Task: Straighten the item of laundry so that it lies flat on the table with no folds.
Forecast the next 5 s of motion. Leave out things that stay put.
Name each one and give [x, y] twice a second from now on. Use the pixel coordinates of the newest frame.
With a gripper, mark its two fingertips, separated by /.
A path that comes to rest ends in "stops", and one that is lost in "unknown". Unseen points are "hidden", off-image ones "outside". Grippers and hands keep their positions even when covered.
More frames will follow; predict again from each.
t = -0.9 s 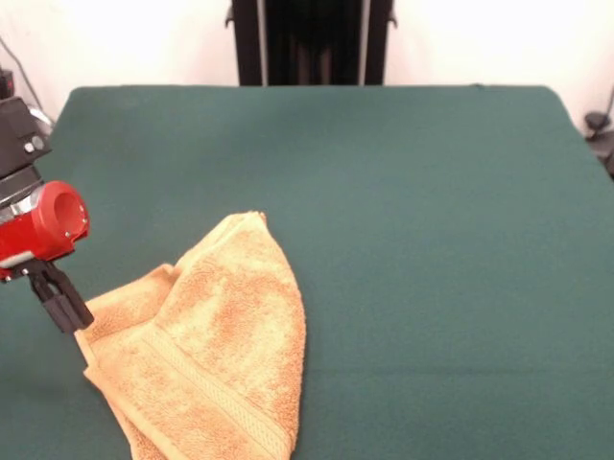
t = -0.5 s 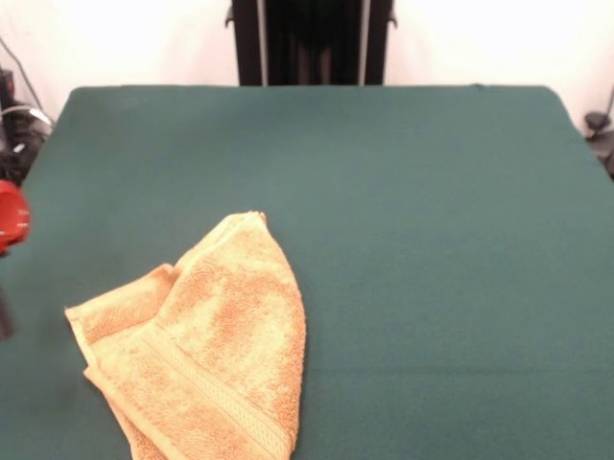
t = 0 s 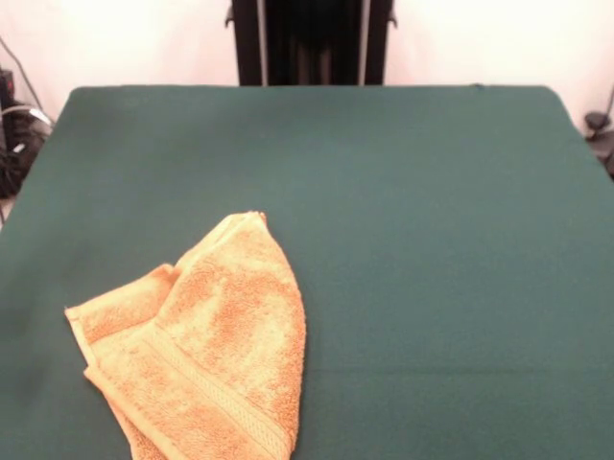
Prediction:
robot gripper: outside outside outside [54, 366]/[76, 364] [132, 356]/[153, 354] [91, 342]/[112, 340] [48, 332]/[69, 331] [76, 338]/[97, 337] [89, 341]/[110, 339] [74, 342]/[127, 339] [69, 344]/[138, 339]

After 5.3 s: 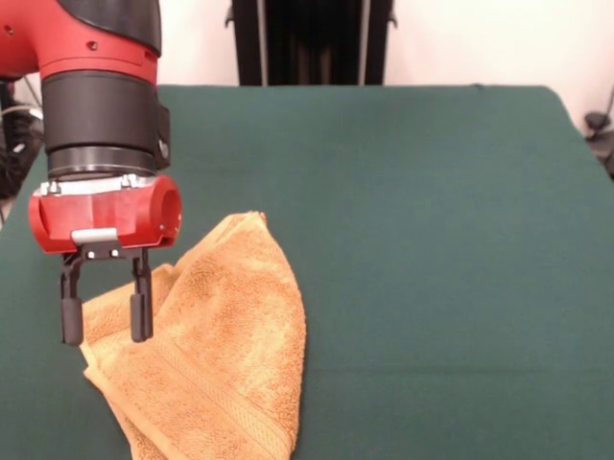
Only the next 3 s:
robot gripper: [73, 344]/[141, 340] [116, 370]/[184, 367] [102, 434]/[159, 432] [51, 414]/[97, 413] [9, 369]/[52, 368] [37, 349]/[88, 346] [92, 347]/[151, 342]

